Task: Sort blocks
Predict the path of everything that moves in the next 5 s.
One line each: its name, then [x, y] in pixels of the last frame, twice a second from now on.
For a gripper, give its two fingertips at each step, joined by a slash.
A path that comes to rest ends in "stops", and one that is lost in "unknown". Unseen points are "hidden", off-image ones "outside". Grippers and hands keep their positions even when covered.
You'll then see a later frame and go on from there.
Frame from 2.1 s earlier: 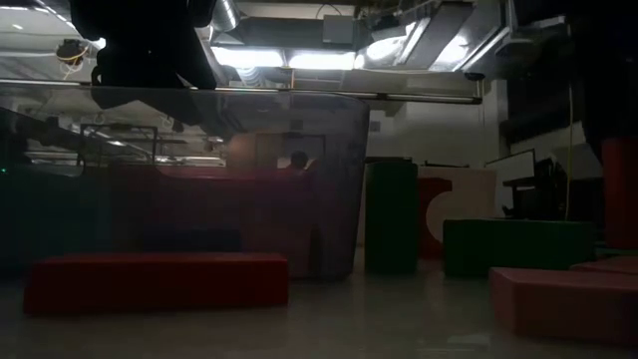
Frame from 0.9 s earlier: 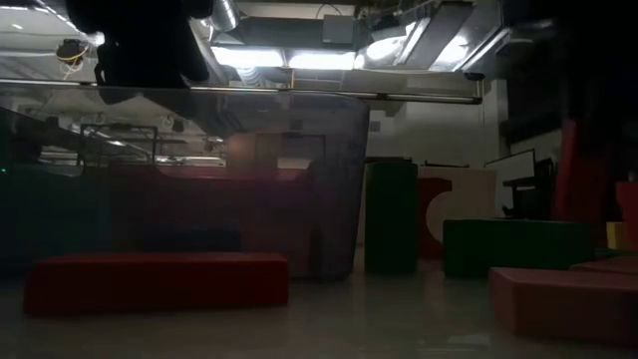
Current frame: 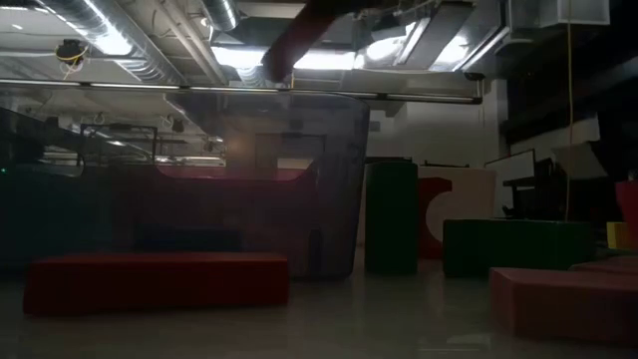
long red block: [297, 39] [275, 108] hidden hidden hidden hidden hidden hidden hidden hidden hidden
robot's left gripper: outside outside outside outside outside outside outside [140, 2]/outside [207, 53]/[210, 50] [210, 91]/[218, 85] [206, 89]/[213, 81]
robot's right gripper: [307, 13]/[309, 16] [265, 104]/[268, 106] [260, 108]/[269, 110] [260, 108]/[270, 111] [261, 108]/[270, 111] [299, 55]/[305, 63] outside/[380, 2] [400, 14]/[401, 24] [420, 38]/[419, 49] outside/[497, 19] outside/[607, 51]

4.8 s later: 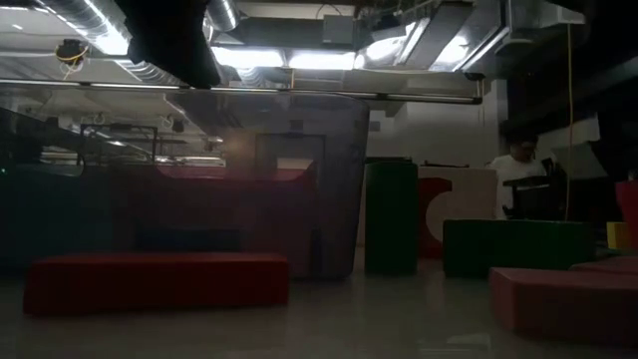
large blue block: hidden hidden hidden [634, 294] [533, 119] [310, 50] [288, 211] [283, 243] stops
pink block: [570, 303] [568, 305] [565, 307] [562, 309] [554, 308] stops
robot's left gripper: [209, 90]/[217, 84] [203, 84]/[208, 75] [202, 83]/[208, 74] [202, 83]/[208, 74] [202, 83]/[208, 74] [200, 81]/[205, 71] [190, 73]/[193, 60] [181, 66]/[183, 52] stops
robot's right gripper: outside/[584, 36] outside/[636, 79] outside outside outside/[560, 33] [293, 19]/[297, 43] [296, 35]/[298, 69] [416, 58]/[416, 77] [428, 66]/[428, 84] [424, 106]/[425, 117] [408, 144]/[415, 149]

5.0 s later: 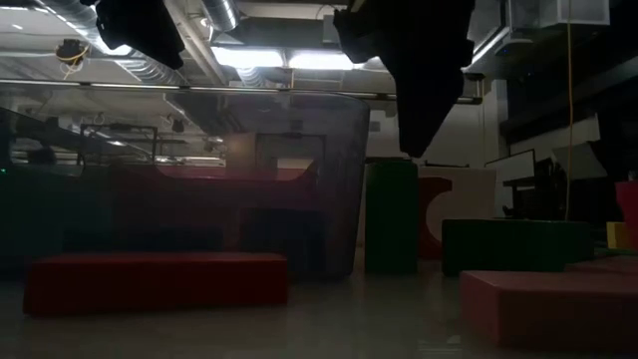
dark red block: hidden hidden hidden hidden hidden hidden hidden [580, 155] [386, 74] [254, 51] [255, 62]
robot's left gripper: [181, 66]/[182, 53] [181, 66]/[182, 53] [181, 67]/[182, 53] [181, 66]/[182, 53] [181, 66]/[182, 53] [181, 67]/[182, 53] [181, 66]/[181, 52] [169, 58]/[167, 43] [151, 47]/[144, 28] [117, 31]/[104, 5] [106, 25]/outside
robot's right gripper: [408, 144]/[415, 149] [481, 143]/[484, 152] outside outside outside outside outside [615, 154]/[612, 154] [373, 53]/[377, 58] [248, 40]/[255, 46] [252, 51]/[258, 57]

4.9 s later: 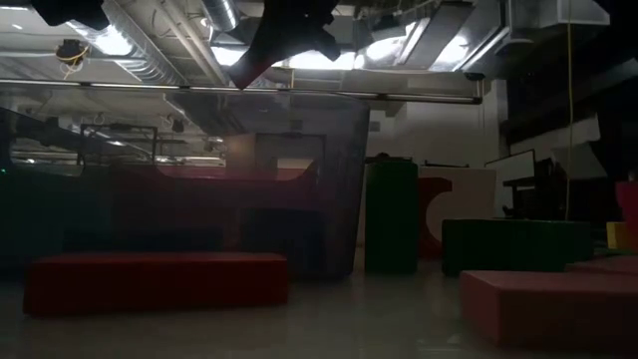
robot's left gripper: [106, 25]/outside [85, 25]/outside outside outside outside outside outside outside outside outside outside
robot's right gripper: [252, 51]/[258, 57] [251, 49]/[260, 59] [260, 32]/[274, 57] [320, 48]/[327, 73] [335, 3]/[337, 38] outside outside outside outside outside outside

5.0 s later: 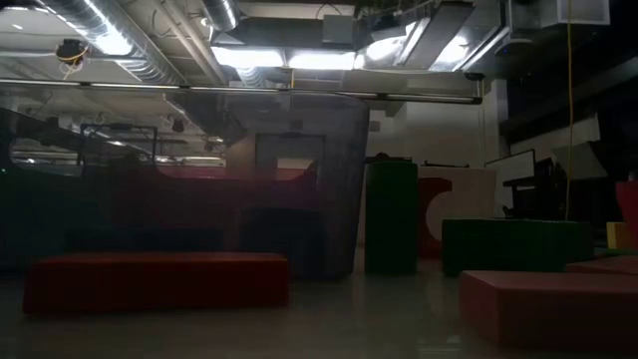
small dark green block: hidden [195, 4] [124, 75] hidden hidden hidden hidden hidden hidden hidden hidden
robot's left gripper: outside outside [117, 90]/[116, 91] [98, 132]/[94, 137] [112, 134]/[109, 138] [115, 134]/[113, 137] [134, 130]/[133, 129] [139, 129]/[137, 127] [140, 128]/[139, 126] [146, 126]/[146, 122] [208, 62]/[202, 42]
robot's right gripper: outside [569, 3]/[529, 23] [624, 77]/[589, 79] outside outside outside outside outside outside outside outside

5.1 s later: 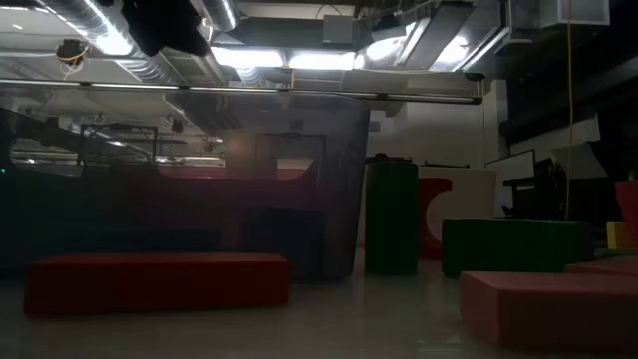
robot's left gripper: [207, 52]/[199, 28] outside outside outside outside outside outside outside outside [257, 16]/[262, 8] [268, 109]/[275, 107]
robot's right gripper: outside outside outside outside outside outside outside outside outside [431, 4]/[421, 27] [433, 57]/[425, 82]

